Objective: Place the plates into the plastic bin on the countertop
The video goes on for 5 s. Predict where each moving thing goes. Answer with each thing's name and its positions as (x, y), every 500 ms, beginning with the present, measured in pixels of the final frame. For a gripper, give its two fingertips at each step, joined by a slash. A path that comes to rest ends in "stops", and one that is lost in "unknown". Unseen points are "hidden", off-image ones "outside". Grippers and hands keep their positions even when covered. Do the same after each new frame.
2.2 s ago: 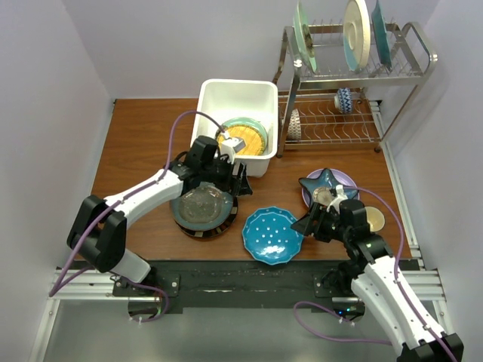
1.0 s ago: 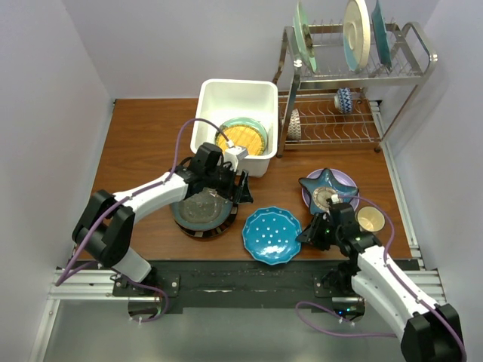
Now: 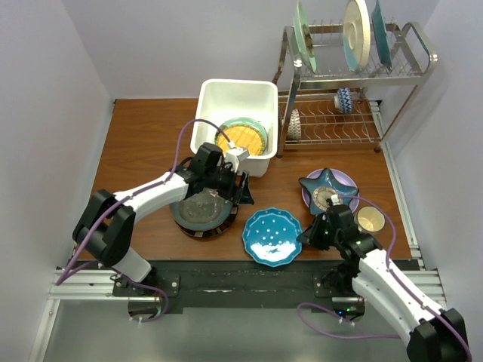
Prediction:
blue polka-dot plate: (272, 237) (275, 238) (278, 235) (277, 232) (277, 230) (276, 232) (273, 237) (270, 233) (271, 206) (267, 187) (262, 169)
robot's left gripper: (242, 195)/(254, 202) (247, 203)/(256, 210) (250, 211)/(258, 216) (255, 211)/(262, 217) (260, 214)/(263, 217) (261, 215)/(262, 216) (259, 217)/(260, 218) (255, 214)/(257, 215) (255, 185)/(257, 186) (253, 167)/(255, 168) (242, 153)/(245, 154)
robot's right gripper: (298, 239)/(299, 239) (301, 238)/(302, 238) (304, 234)/(306, 234) (304, 230)/(306, 230) (304, 227)/(306, 228) (303, 228)/(306, 229) (294, 219)/(310, 222) (296, 219)/(314, 223) stops

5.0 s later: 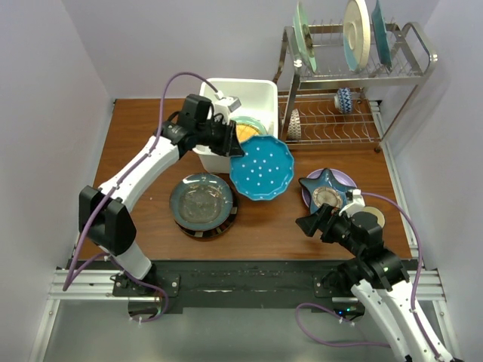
blue polka-dot plate: (262, 167) (256, 148) (252, 129) (245, 116) (241, 115) (242, 116) (242, 124) (243, 130) (242, 130) (237, 135) (235, 136)
robot's left gripper: (242, 152)/(244, 153) (235, 136)/(237, 136) (229, 119)/(232, 119) (221, 110)/(223, 109) (217, 111)/(219, 110) (220, 111)/(223, 110) (220, 117)/(223, 117) (223, 125)/(225, 125) (220, 122)/(226, 121) (220, 114)/(231, 114) (218, 114)/(232, 114)
robot's right gripper: (297, 220)/(315, 223) (293, 220)/(311, 225) (287, 220)/(304, 224) (285, 221)/(302, 225) (285, 223)/(301, 227) stops

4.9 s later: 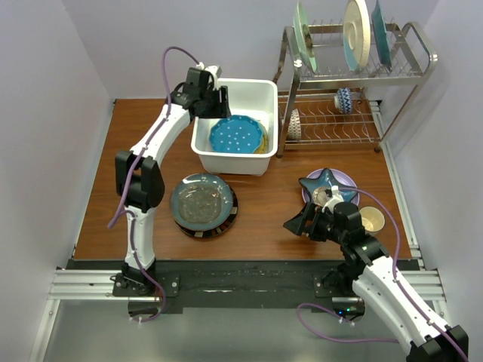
robot's left gripper: (217, 115)/(231, 115) (223, 115)/(238, 116) (239, 134)/(254, 137) (258, 150)/(272, 156) (275, 171)/(289, 178) (291, 184)/(303, 190) (299, 192)/(310, 197) (307, 203)/(317, 208) (310, 205)/(316, 208) (309, 205)/(309, 205) (302, 195)/(302, 195)
robot's right gripper: (284, 225)/(301, 229) (284, 222)/(301, 225) (285, 211)/(302, 214) (286, 209)/(304, 211) (288, 211)/(305, 211) (289, 215)/(305, 214) (290, 218)/(305, 216) (291, 221)/(305, 217) stops

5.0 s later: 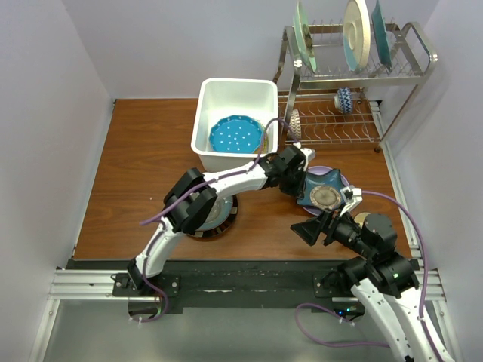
blue star-shaped dish: (325, 192) (310, 181) (312, 183) (318, 181) (323, 173) (322, 162) (305, 154) (282, 146) (260, 138) (243, 130) (243, 127)
lavender plate: (323, 191) (311, 180) stops
robot's left gripper: (303, 196)/(303, 196) (288, 184)/(288, 184) (286, 187)/(286, 187) (295, 182)/(295, 182) (299, 174)/(299, 174) (296, 162)/(296, 162) (286, 155)/(286, 155) (257, 147)/(257, 147) (234, 141)/(234, 141) (220, 133)/(220, 133) (219, 135)/(219, 135)

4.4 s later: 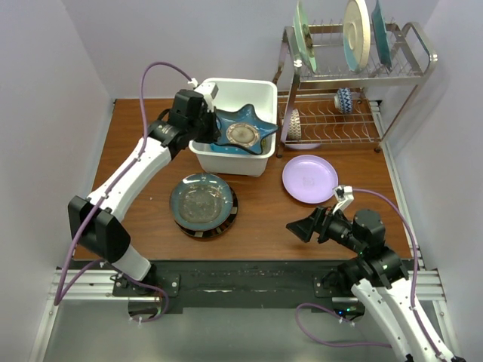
blue star-shaped dish: (243, 130) (243, 128) (242, 125) (241, 123) (239, 120) (240, 119) (238, 125) stops
robot's left gripper: (220, 133)/(220, 133) (219, 134)/(219, 134) (220, 130)/(220, 130) (218, 128)/(218, 128) (220, 125)/(220, 125) (220, 124)/(220, 124) (218, 136)/(222, 136) (212, 133)/(228, 131) (213, 115)/(233, 114) (201, 126)/(223, 128) (185, 171)/(208, 170)
robot's right gripper: (287, 224)/(301, 222) (287, 225)/(301, 223) (287, 226)/(301, 223) (286, 226)/(301, 224) (286, 226)/(301, 224) (286, 226)/(300, 224) (285, 226)/(300, 224) (285, 226)/(299, 224) (284, 226)/(298, 225) (278, 222)/(292, 223) (267, 223)/(282, 224)

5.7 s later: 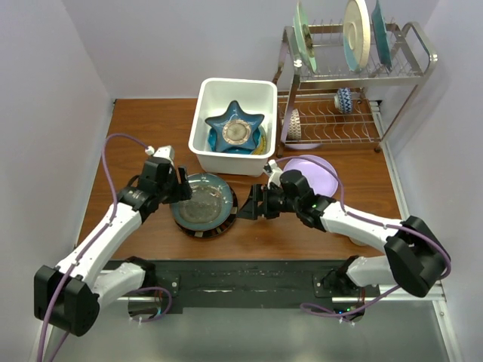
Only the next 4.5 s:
clear glass plate: (202, 202) (202, 202) (204, 202) (206, 200) (201, 197) (188, 187) (172, 182) (169, 181) (168, 178) (163, 177)
grey-teal ceramic plate: (202, 202) (202, 202) (202, 202) (202, 202) (202, 202) (202, 202) (202, 202) (202, 200) (208, 199) (212, 203)
robot's left gripper: (172, 193)/(191, 191) (177, 200)/(192, 197) (183, 202)/(190, 201) (187, 201)/(187, 201) (183, 197)/(183, 197) (168, 186)/(168, 186) (153, 183)/(153, 183) (149, 183)/(149, 183) (149, 180)/(149, 180) (143, 180)/(143, 180)
robot's right gripper: (237, 215)/(252, 213) (236, 213)/(251, 211) (236, 214)/(251, 211) (235, 215)/(250, 212) (232, 214)/(247, 213) (229, 205)/(235, 205) (227, 204)/(231, 205) (229, 201)/(229, 201) (234, 200)/(235, 200) (239, 200)/(239, 200)

